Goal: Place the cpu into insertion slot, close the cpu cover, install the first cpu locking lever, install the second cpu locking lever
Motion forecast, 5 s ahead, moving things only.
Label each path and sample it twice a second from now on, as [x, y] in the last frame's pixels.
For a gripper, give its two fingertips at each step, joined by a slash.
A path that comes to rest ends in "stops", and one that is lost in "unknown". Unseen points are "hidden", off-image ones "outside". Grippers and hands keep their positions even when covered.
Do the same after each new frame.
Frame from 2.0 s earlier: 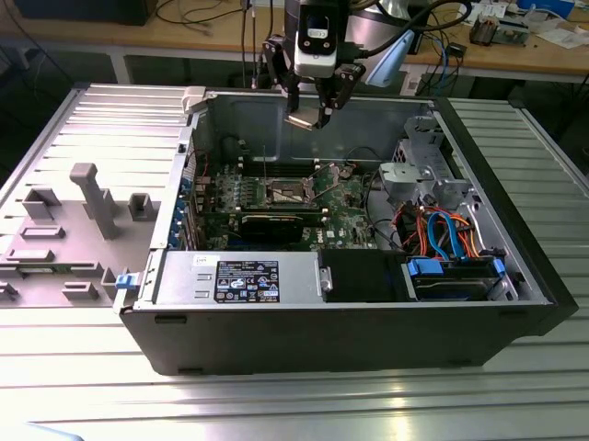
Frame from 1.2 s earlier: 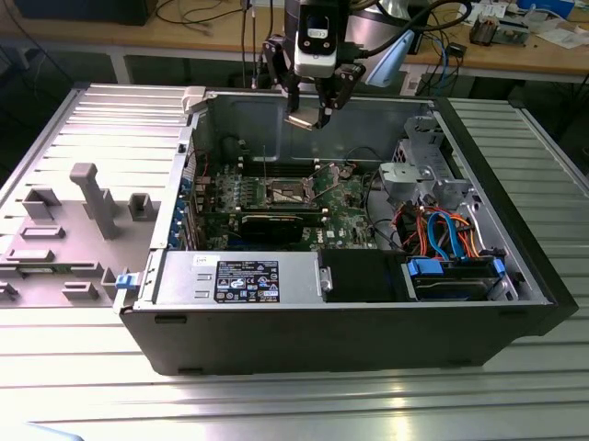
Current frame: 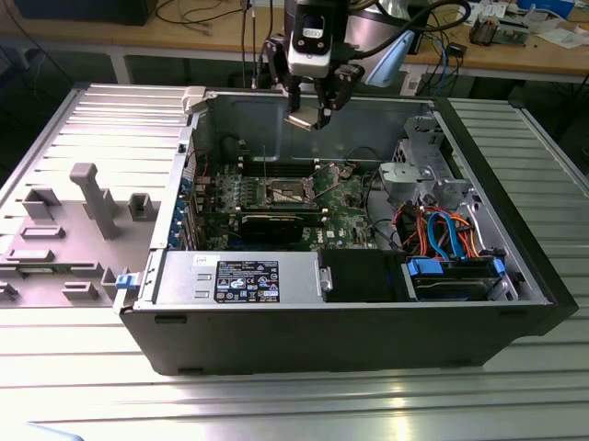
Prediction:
gripper: [320, 130]/[294, 118] [319, 131]/[295, 118] [318, 131]/[294, 118] [317, 131]/[293, 118] [316, 132]/[292, 118] [315, 132]/[292, 118] [314, 132]/[291, 118] [313, 133]/[290, 119] [311, 133]/[289, 119] stops

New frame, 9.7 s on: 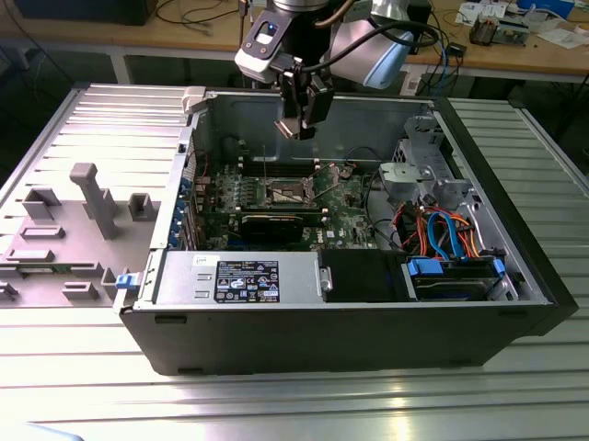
silver cpu: [294, 128] [294, 128] [294, 129] [294, 131] [294, 132] [294, 132] [294, 133] [294, 134] [294, 139] stops
gripper: [304, 143]/[290, 125] [304, 143]/[291, 125] [303, 145]/[292, 127] [300, 148]/[291, 129] [300, 148]/[291, 129] [300, 148]/[291, 129] [300, 148]/[291, 129] [300, 149]/[292, 130] [298, 155]/[292, 136] [297, 159]/[293, 140] [297, 160]/[293, 141]

